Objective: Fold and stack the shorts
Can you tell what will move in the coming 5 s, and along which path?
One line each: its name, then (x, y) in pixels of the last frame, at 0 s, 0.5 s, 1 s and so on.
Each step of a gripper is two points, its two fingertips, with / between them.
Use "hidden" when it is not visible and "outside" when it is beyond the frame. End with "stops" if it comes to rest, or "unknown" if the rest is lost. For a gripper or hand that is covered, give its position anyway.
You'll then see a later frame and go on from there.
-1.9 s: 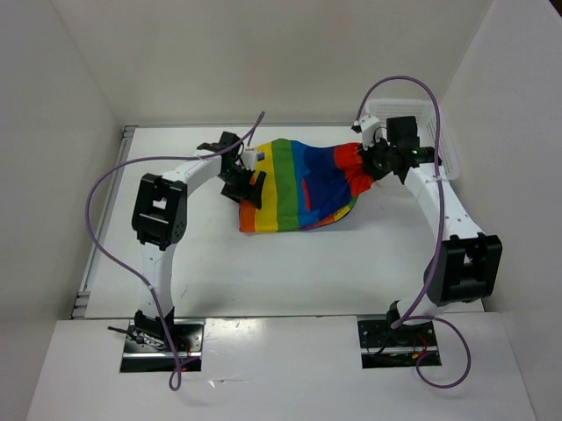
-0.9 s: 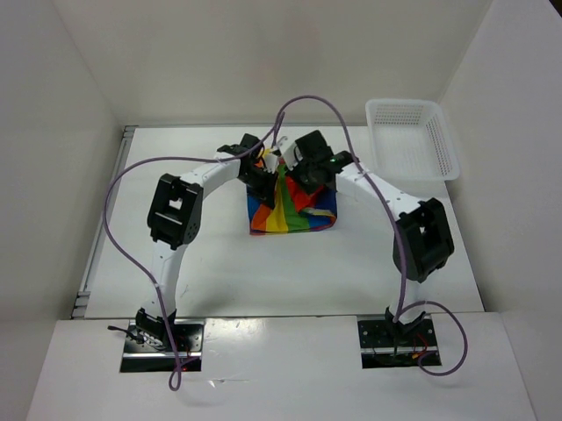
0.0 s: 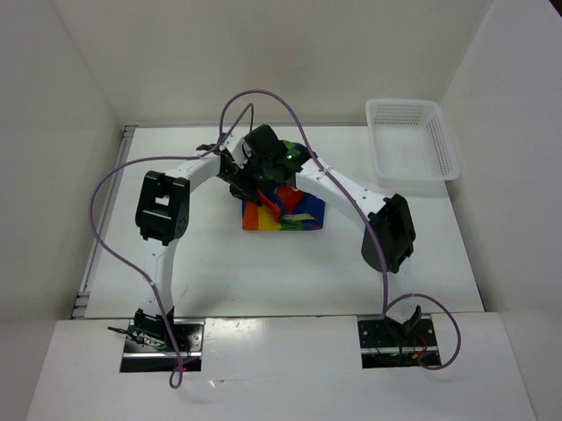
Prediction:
rainbow striped shorts: (283, 187) (283, 187) (283, 187) (283, 187) (283, 187) (270, 185) stops
robot's left gripper: (254, 204)/(261, 205) (227, 184)/(244, 187) (270, 169)/(288, 180) (263, 174)/(283, 184) (263, 171)/(276, 177) (251, 171)/(253, 171) (236, 175)/(256, 179) (240, 183)/(258, 190) (234, 202)/(253, 209) (239, 182)/(257, 188) (243, 197)/(253, 200)
robot's right gripper: (244, 194)/(257, 173) (267, 165)/(267, 165) (314, 177)/(314, 177) (307, 201)/(307, 201) (302, 208)/(302, 208) (296, 209)/(296, 209) (289, 208)/(289, 208) (291, 198)/(292, 198) (296, 208)/(303, 205) (297, 212)/(303, 211) (299, 214)/(306, 214)

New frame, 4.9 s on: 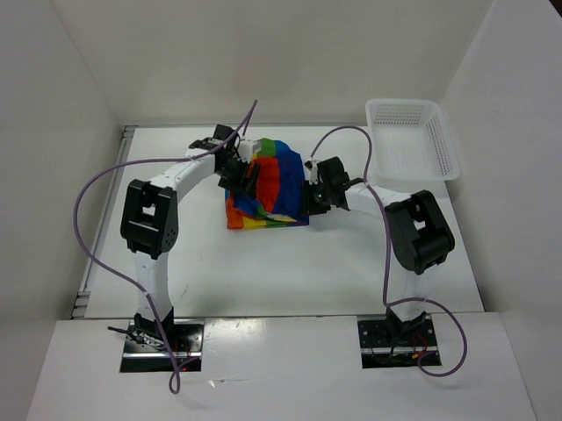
rainbow striped shorts: (267, 185) (268, 190) (269, 195) (271, 200) (273, 205) (273, 205) (272, 205) (271, 205) (270, 204) stops
robot's left gripper: (240, 193)/(256, 198) (246, 212)/(246, 212) (245, 214)/(245, 214) (243, 221)/(248, 222) (241, 180)/(261, 187) (243, 185)/(262, 191) (248, 194)/(255, 195) (248, 197)/(253, 197) (238, 195)/(253, 198) (230, 174)/(251, 180) (152, 155)/(180, 156)
robot's right gripper: (298, 214)/(303, 213) (297, 214)/(311, 213) (299, 223)/(299, 223) (305, 239)/(312, 238) (311, 198)/(327, 197) (304, 178)/(315, 179) (302, 177)/(314, 179) (305, 183)/(305, 183) (297, 178)/(307, 180) (310, 152)/(329, 149) (361, 152)/(388, 147)

